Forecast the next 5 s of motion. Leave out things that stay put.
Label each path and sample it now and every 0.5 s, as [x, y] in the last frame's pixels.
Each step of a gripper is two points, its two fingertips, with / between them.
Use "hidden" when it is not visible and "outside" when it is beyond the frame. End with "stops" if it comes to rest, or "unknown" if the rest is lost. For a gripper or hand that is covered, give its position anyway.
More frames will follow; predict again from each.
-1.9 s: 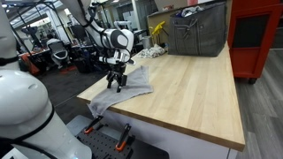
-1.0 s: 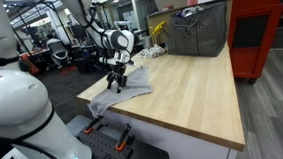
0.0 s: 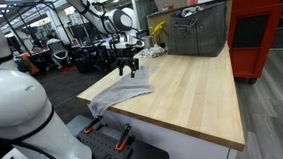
gripper: [133, 77]/[122, 75] [127, 57]/[118, 53] [131, 52]/[125, 48] [135, 55]/[132, 52] [138, 62]/[138, 62] [141, 64]/[141, 64] [141, 65]/[141, 65] [145, 67]/[145, 67] [144, 64]/[144, 64] [145, 60]/[145, 60] [143, 67]/[143, 66]

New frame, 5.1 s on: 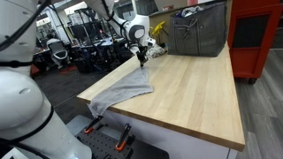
gripper: [142, 66]/[142, 66] [139, 63]/[139, 63] [135, 63]/[135, 63] [139, 67]/[139, 67] [141, 69]/[141, 69] [143, 67]/[142, 67] [144, 65]/[142, 65] [141, 58]/[135, 55] [132, 50]/[127, 45] [131, 51]/[130, 45] [139, 57]/[139, 51]

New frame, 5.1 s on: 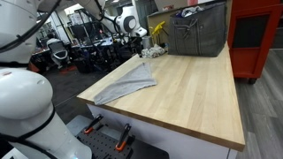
gray cloth: [128, 84] [128, 84] [128, 84] [128, 84] [128, 84] [128, 84] [128, 84] [128, 84] [128, 84] [131, 82] [134, 81]
gripper: [141, 57]/[141, 51] [143, 57]/[142, 52] [143, 57]/[142, 52] [143, 61]/[143, 57] [142, 60]/[143, 57] [142, 62]/[144, 59] [145, 64]/[148, 61] [145, 66]/[148, 64] [147, 67]/[148, 67] [152, 65]/[152, 65] [156, 64]/[156, 64]

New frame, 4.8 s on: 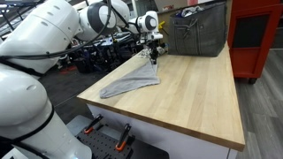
gripper: [155, 64]/[155, 64] [157, 65]/[157, 64] [160, 65]/[160, 65] [156, 60]/[155, 60] [147, 63]/[147, 63] [136, 61]/[136, 61] [129, 65]/[129, 65] [129, 65]/[129, 65] [129, 65]/[129, 65] [130, 69]/[130, 69] [122, 74]/[122, 74]

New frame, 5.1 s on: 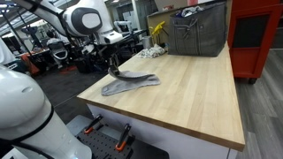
gray cloth: [129, 82] [124, 82] [121, 82] [122, 85] stops
gripper: [118, 74]/[118, 74] [106, 67]/[106, 67] [103, 67]/[103, 66] [105, 68]/[107, 63] [115, 66]/[114, 60] [117, 67]/[115, 61] [117, 67]/[115, 61] [118, 67]/[116, 63] [123, 63]/[121, 62] [126, 65]/[126, 65] [125, 70]/[125, 70]

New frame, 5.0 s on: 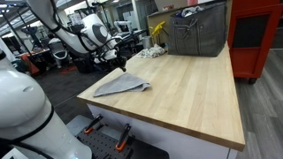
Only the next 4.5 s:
gripper: [125, 70]/[125, 70] [119, 71]/[119, 71] [123, 73]/[122, 73] [123, 75]/[122, 75] [124, 77]/[124, 77] [126, 76]/[126, 76] [127, 73]/[127, 73] [128, 69]/[128, 69] [127, 78]/[127, 78] [127, 77]/[127, 77]

